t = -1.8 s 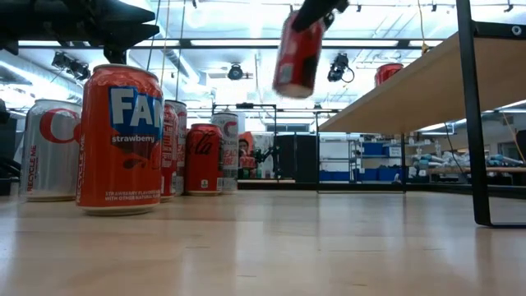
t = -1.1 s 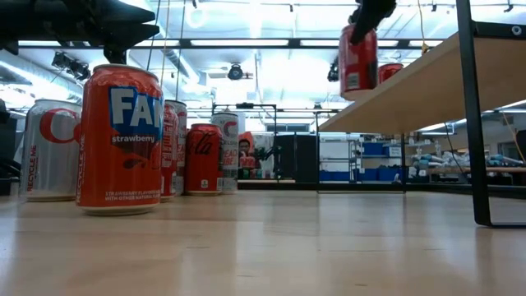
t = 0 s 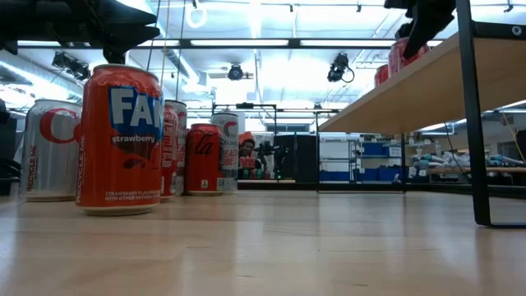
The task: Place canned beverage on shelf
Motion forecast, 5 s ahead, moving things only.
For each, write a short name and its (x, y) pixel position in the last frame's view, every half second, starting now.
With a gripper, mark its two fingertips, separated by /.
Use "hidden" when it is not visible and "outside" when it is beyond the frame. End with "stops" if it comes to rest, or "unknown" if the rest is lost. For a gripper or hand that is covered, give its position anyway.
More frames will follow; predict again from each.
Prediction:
robot's right gripper: (403, 56)/(394, 67) (407, 58)/(399, 68) (404, 65)/(397, 75) (397, 47)/(391, 57) (395, 42)/(388, 50) (402, 47)/(393, 50) (402, 52)/(394, 50) (402, 53)/(396, 51) (393, 47)/(387, 45) (334, 10)/(331, 20) (267, 43)/(270, 50)

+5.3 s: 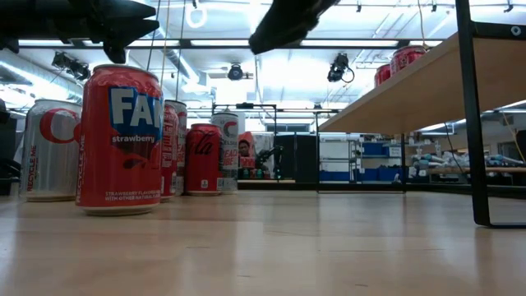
robot's left gripper: (160, 24)/(157, 13) (165, 45)/(163, 35) (175, 46)/(174, 36) (173, 32)/(170, 21) (173, 34)/(171, 23) (173, 34)/(171, 23) (174, 46)/(175, 35) (183, 63)/(187, 51) (193, 61)/(198, 49) (198, 60)/(204, 48) (200, 27)/(206, 17)
robot's right gripper: (248, 47)/(252, 54) (219, 60)/(224, 72) (151, 9)/(165, 39) (92, 31)/(123, 57) (98, 40)/(126, 66) (100, 38)/(127, 66) outside/(171, 2) outside (288, 0)/(263, 19) (292, 21)/(276, 34) outside/(257, 17)

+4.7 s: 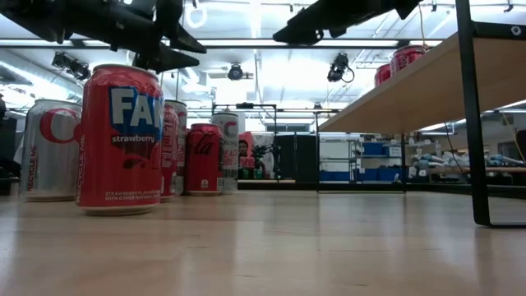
red Fanta strawberry can: (120, 140) (120, 140) (120, 140) (120, 140) (120, 140) (122, 140) (135, 118) (148, 97) (170, 76) (205, 58) (268, 17)
robot's left gripper: (201, 60)/(207, 50) (202, 19)/(206, 9) (196, 5)/outside outside outside outside outside outside (172, 1)/outside (172, 10)/outside (172, 17)/(171, 1)
robot's right gripper: (286, 26)/(273, 39) (241, 5)/(236, 27) (170, 30)/(181, 56) (110, 39)/(141, 65) (109, 70)/(140, 87) (113, 75)/(135, 95) (121, 83)/(136, 98) (141, 57)/(152, 74) (169, 33)/(176, 50) (205, 13)/(206, 31) outside

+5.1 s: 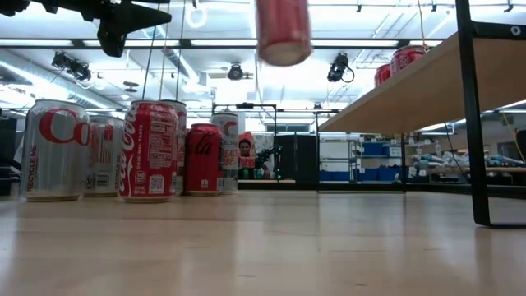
red Fanta strawberry can: (282, 8) (352, 8) (406, 44) (430, 51) (439, 60) (444, 67) (445, 70) stops
robot's left gripper: (172, 17)/(171, 0) (172, 19)/(171, 2) (172, 19)/(171, 2) outside outside outside outside outside outside outside (190, 41)/(191, 26)
robot's right gripper: outside outside (413, 6)/(400, 27) (435, 2)/(419, 26) (442, 17)/(427, 37) (444, 23)/(430, 40) (444, 28)/(431, 45) (444, 33)/(430, 50) (437, 29)/(424, 44) outside/(409, 13) outside

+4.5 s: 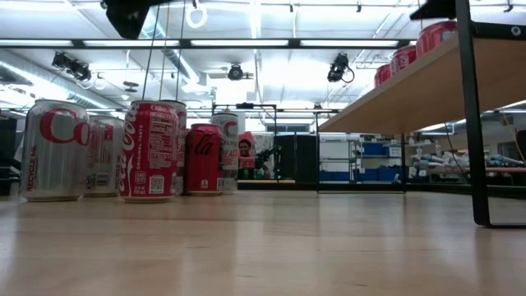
tall white Celsius can: (168, 149) (168, 149) (168, 149) (168, 149) (168, 149) (168, 149) (168, 149) (168, 149) (168, 149) (163, 144) (178, 97)
robot's left gripper: outside (190, 41)/(191, 26) (182, 67)/(186, 61) (180, 92)/(184, 87) (175, 106)/(177, 103) (177, 105)/(178, 103) (178, 104)/(182, 102) (170, 116)/(175, 111) (169, 133)/(173, 131) (163, 129)/(165, 126) (177, 87)/(179, 79)
robot's right gripper: outside/(409, 13) outside outside outside outside outside outside outside outside stops

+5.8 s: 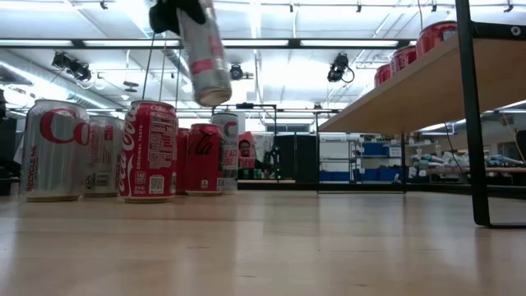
tall white Celsius can: (204, 49) (272, 21) (326, 0) (357, 1) (382, 5) (396, 14) (395, 24) (385, 27) (390, 18) (402, 12) (415, 6)
robot's left gripper: (201, 43)/(205, 25) (264, 14)/outside outside outside outside (379, 7)/outside (374, 14)/outside (368, 16)/outside (371, 5)/outside outside outside
robot's right gripper: outside outside outside outside outside outside outside outside outside/(394, 16) (389, 13)/(381, 31) (397, 12)/(387, 29)

